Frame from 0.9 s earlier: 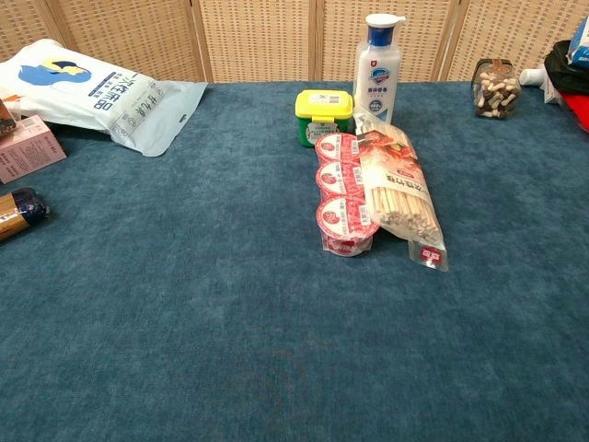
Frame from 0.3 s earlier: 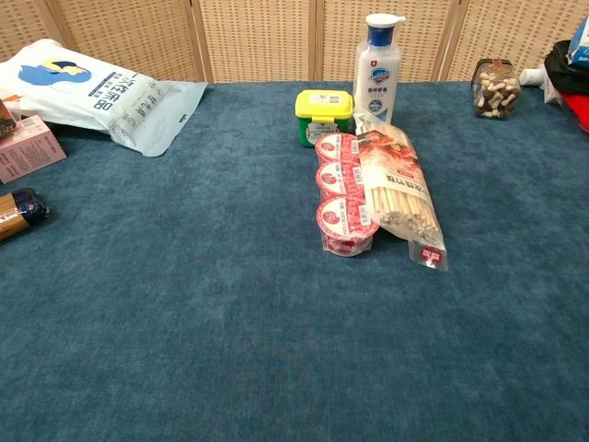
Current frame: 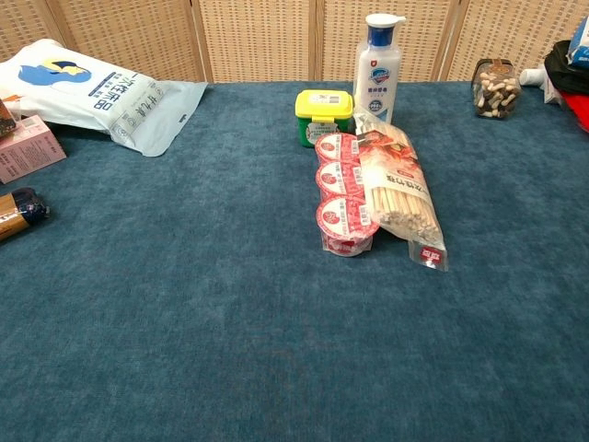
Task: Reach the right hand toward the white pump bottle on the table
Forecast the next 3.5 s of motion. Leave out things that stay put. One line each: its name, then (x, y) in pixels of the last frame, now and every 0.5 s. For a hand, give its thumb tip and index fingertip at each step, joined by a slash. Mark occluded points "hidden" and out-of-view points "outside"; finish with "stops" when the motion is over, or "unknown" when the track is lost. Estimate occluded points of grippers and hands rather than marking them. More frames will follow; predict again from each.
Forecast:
white pump bottle: (376, 80) (376, 80) (376, 80) (376, 80) (376, 80) (376, 80) (376, 83) (387, 52)
right five-fingered robot hand: outside (518, 129)/(520, 49) (466, 103)/(472, 36) (437, 76)/(450, 21) (404, 79)/(419, 31) (379, 74)/(399, 35) (381, 72)/(397, 54) (394, 30)/(410, 13)

